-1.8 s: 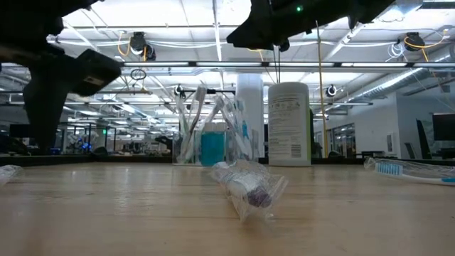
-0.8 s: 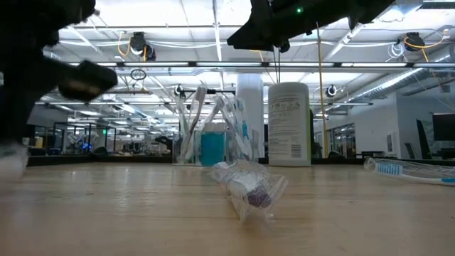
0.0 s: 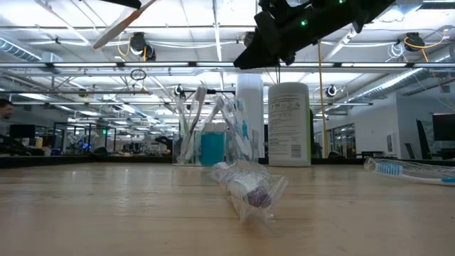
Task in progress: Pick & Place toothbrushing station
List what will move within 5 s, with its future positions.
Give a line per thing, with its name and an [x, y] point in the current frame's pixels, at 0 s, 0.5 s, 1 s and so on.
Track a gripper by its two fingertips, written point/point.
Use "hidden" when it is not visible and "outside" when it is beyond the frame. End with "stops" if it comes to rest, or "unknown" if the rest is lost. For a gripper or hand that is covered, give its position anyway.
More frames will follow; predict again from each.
wrapped orange toothbrush: [130, 18] [167, 21] [184, 56] [195, 89] [192, 123] stops
wrapped purple toothbrush: [246, 187] [246, 187] [246, 187] [246, 187] [246, 187] [246, 187] [246, 187] [246, 187] [246, 187] [246, 187] [267, 181]
robot's left gripper: [141, 6]/[142, 6] outside [177, 40]/[177, 40] [198, 74]/[198, 74] [194, 113]/[194, 113] [188, 125]/[189, 125] [187, 117]/[195, 115] [182, 73]/[190, 68] [185, 64]/[187, 57] [183, 64]/[184, 57] [182, 69]/[183, 63]
robot's right gripper: [236, 64]/[241, 66] [237, 66]/[242, 68] [237, 65]/[241, 68] [236, 65]/[241, 67] [237, 67]/[242, 70] [238, 68]/[243, 71] [238, 68]/[244, 73] [251, 78]/[254, 89] [225, 45]/[224, 71] [210, 123]/[224, 139] [207, 178]/[225, 184]

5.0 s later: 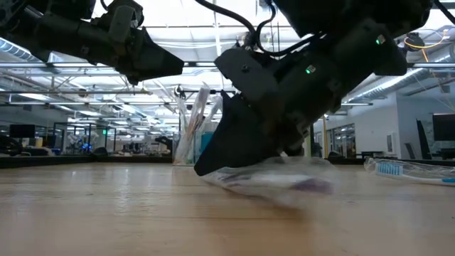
wrapped purple toothbrush: [267, 181] [264, 130] [260, 78] [256, 27] [240, 59] [223, 90] [233, 114] [234, 115] [238, 122] [242, 127] [243, 127]
robot's left gripper: [182, 69]/[183, 63] [181, 73]/[182, 68] [180, 76]/[181, 71] [174, 93]/[175, 88] [173, 95]/[174, 89] [172, 98]/[173, 92] [170, 99]/[171, 93] [169, 101]/[170, 95] stops
robot's right gripper: [207, 178]/[225, 184] [219, 194]/[225, 192] [204, 153]/[205, 153] [225, 17]/[226, 17] [226, 41]/[226, 41] [208, 69]/[208, 69] [222, 91]/[222, 91] [231, 93]/[231, 93] [235, 99]/[235, 99] [249, 105]/[253, 104] [242, 92]/[256, 92]

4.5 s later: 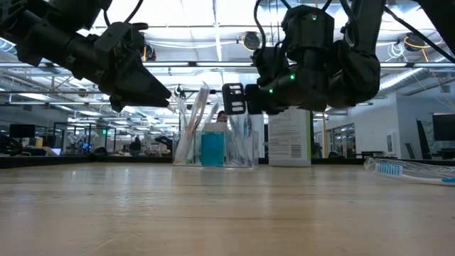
wrapped blue toothbrush: [417, 173] [417, 173] [417, 173] [417, 173] [417, 173] [417, 173] [417, 173] [411, 166] [362, 118] [252, 41] [223, 48]
robot's left gripper: [168, 102]/[169, 94] [168, 103]/[169, 94] [167, 104]/[169, 95] [167, 105]/[168, 96] [168, 103]/[169, 95] [169, 102]/[172, 94] [169, 102]/[172, 95] [169, 102]/[172, 94] [176, 75]/[173, 63] [184, 36]/[178, 21] [195, 52]/[190, 32]
robot's right gripper: [249, 105]/[253, 104] [242, 92]/[256, 92] [272, 25]/[289, 24] [328, 16]/[335, 30] [327, 10]/[326, 34] [393, 90]/[385, 122] [431, 162]/[431, 173] [419, 181]/[418, 184] [309, 94]/[309, 95] [235, 8]/[235, 8] [209, 17]/[209, 17]

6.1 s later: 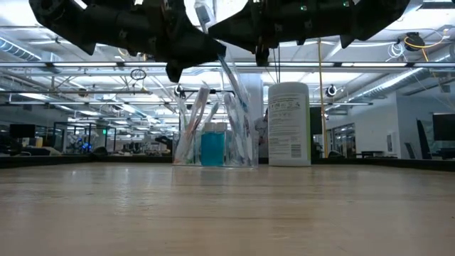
wrapped blue toothbrush: [224, 62] [220, 73] [196, 75] [173, 74] [176, 96] [180, 121] stops
robot's left gripper: [224, 53]/[224, 47] [220, 64]/[220, 62] [202, 74]/[203, 73] [172, 66]/[173, 65] [185, 107]/[186, 107] [181, 121]/[187, 119] [166, 118]/[174, 115] [168, 80]/[171, 70] [167, 75]/[169, 61] [167, 69]/[168, 57] [168, 68]/[169, 56]
robot's right gripper: [210, 33]/[210, 33] [212, 46]/[213, 48] [224, 59]/[225, 66] [229, 66]/[231, 74] [228, 64]/[230, 72] [228, 64]/[230, 72] [228, 64]/[230, 72] [222, 43]/[225, 55] [231, 26]/[233, 40] outside outside

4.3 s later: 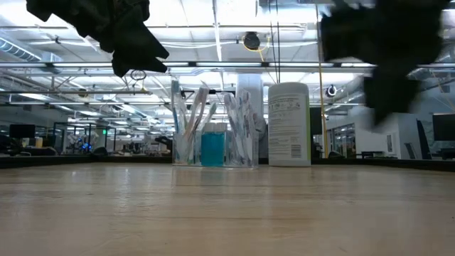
wrapped orange toothbrush: hidden hidden hidden hidden hidden [391, 101] [260, 47] [240, 94] [244, 122] stops
robot's left gripper: [167, 69]/[168, 56] [168, 69]/[168, 57] [168, 68]/[169, 56] [171, 63]/[172, 50] [171, 63]/[172, 50] [172, 63]/[173, 50] [172, 64]/[173, 52] [171, 64]/[173, 52] [169, 68]/[171, 56] [159, 68]/[161, 58] [129, 41]/[126, 34]
robot's right gripper: [366, 109]/[365, 125] outside outside outside outside [378, 91]/[378, 92] [253, 19]/[253, 20] [239, 88]/[240, 88] [244, 115]/[245, 115] [251, 101]/[257, 101] [308, 48]/[304, 52]

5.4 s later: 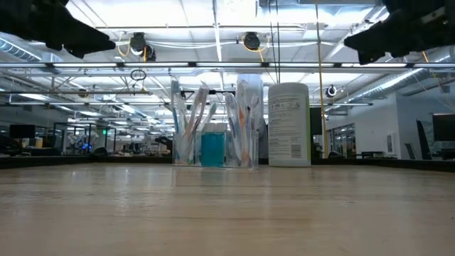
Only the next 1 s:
robot's left gripper: [117, 45]/[110, 38] [110, 53]/[101, 46] [108, 57]/[97, 49]
robot's right gripper: [346, 39]/[345, 40] [375, 39]/[375, 39] [380, 53]/[380, 53]

